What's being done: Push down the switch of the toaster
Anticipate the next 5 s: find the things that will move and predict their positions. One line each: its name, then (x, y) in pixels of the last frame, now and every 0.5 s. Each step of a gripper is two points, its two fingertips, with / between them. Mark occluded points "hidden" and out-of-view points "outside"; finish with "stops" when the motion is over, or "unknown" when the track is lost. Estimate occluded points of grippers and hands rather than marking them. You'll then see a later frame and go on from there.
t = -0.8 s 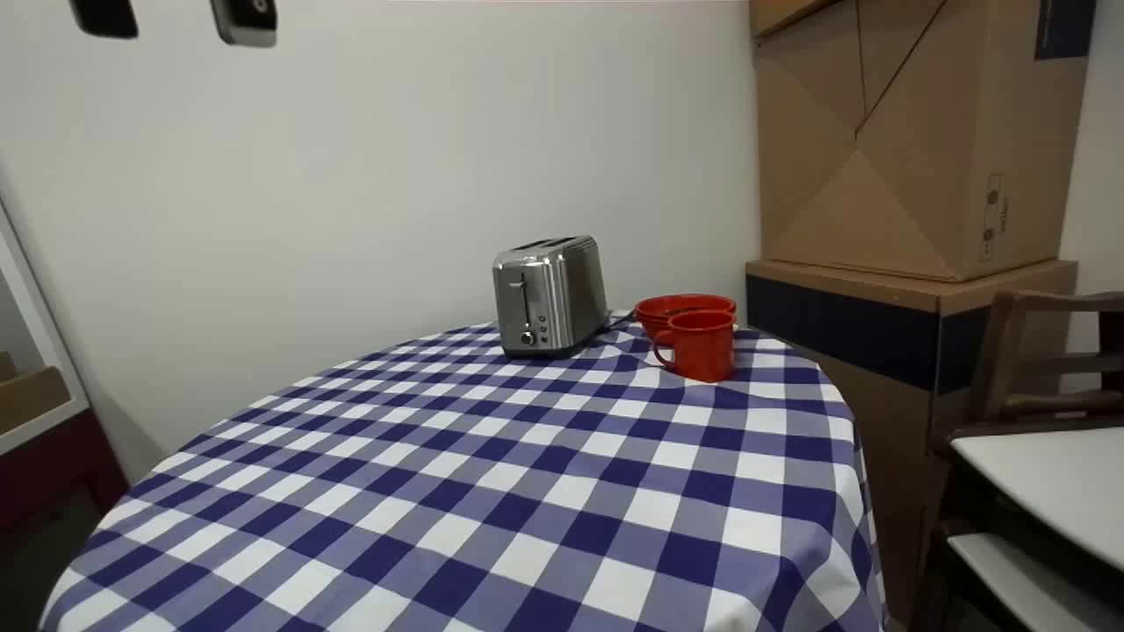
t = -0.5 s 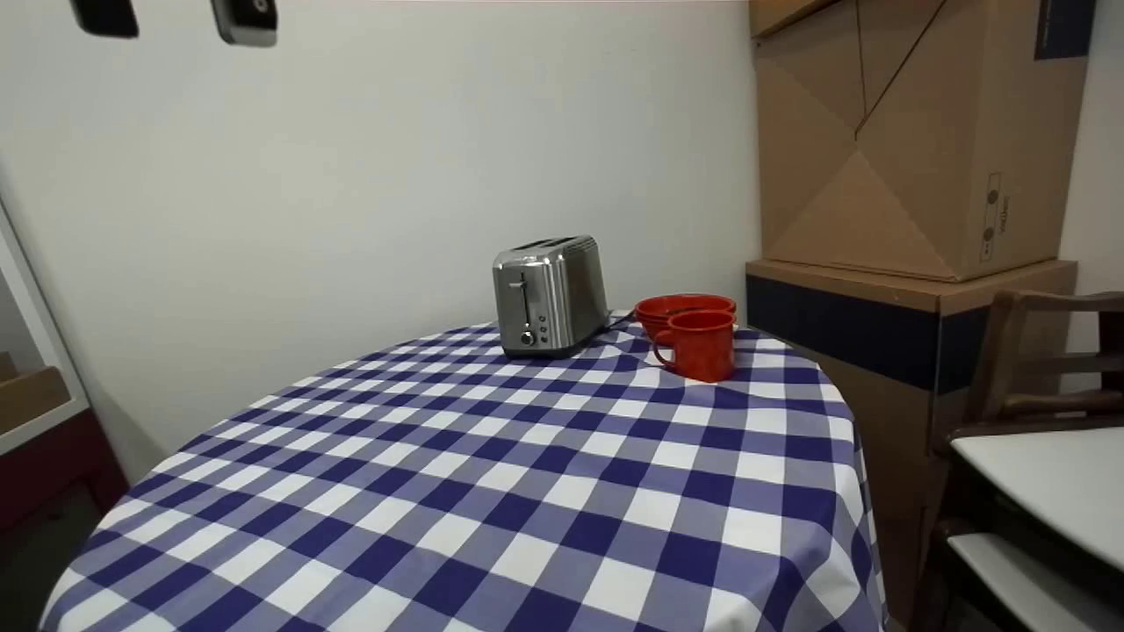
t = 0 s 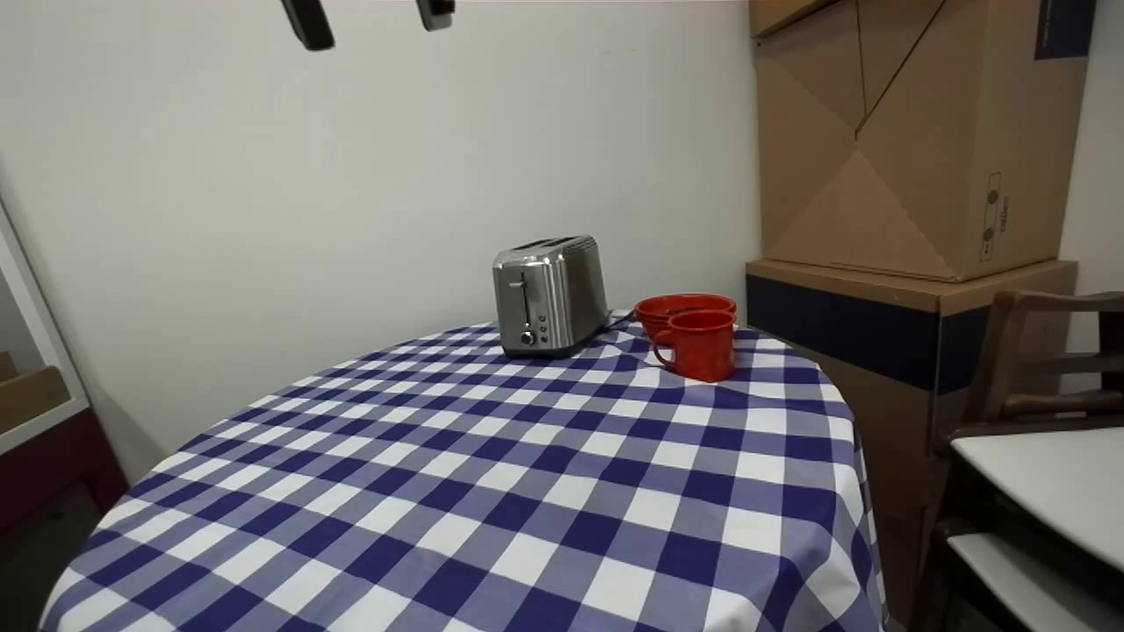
black toaster lever: (516, 284) (516, 284) (516, 284) (516, 284) (516, 284) (516, 284) (516, 285) (516, 288) (518, 298) (521, 315) (523, 323)
gripper: (434, 32)/(327, 53) (503, 123)/(430, 139) (518, 176)/(458, 187) (544, 216)/(502, 225) (540, 239)/(529, 241) (532, 257)/(531, 257) (523, 264)/(523, 264) (521, 274)/(521, 274) (517, 293)/(517, 293) (526, 317)/(526, 318) (529, 322)/(528, 322)

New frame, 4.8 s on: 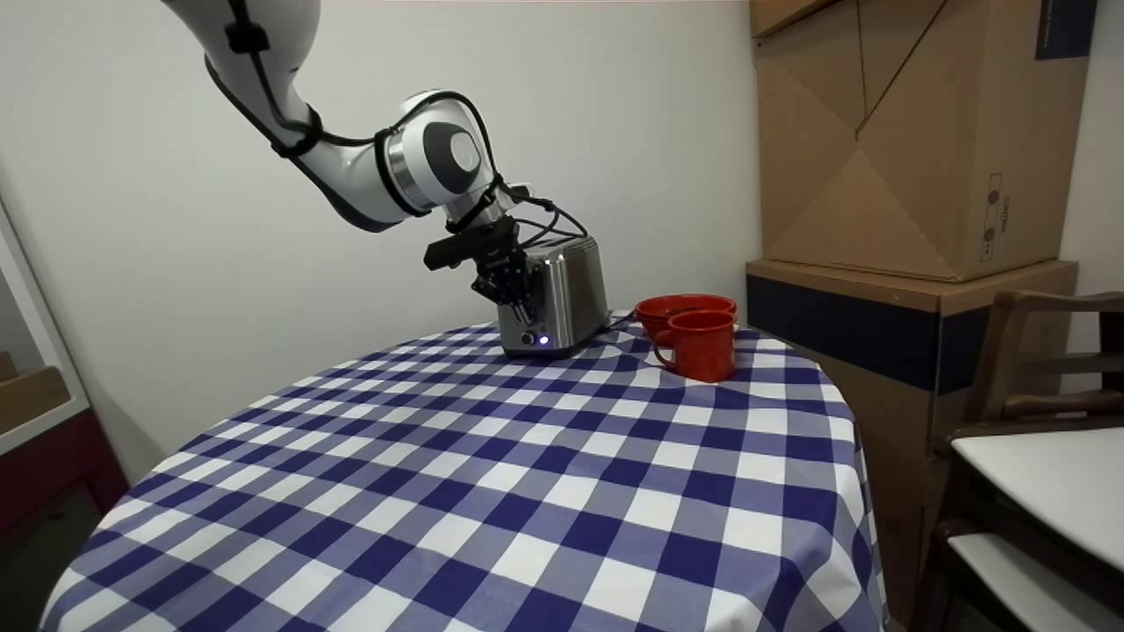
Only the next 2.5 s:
gripper: (528, 322)/(528, 322) (523, 326)/(523, 326) (494, 265)/(494, 265) (508, 236)/(486, 238) (521, 232)/(462, 240) (448, 242)/(376, 243)

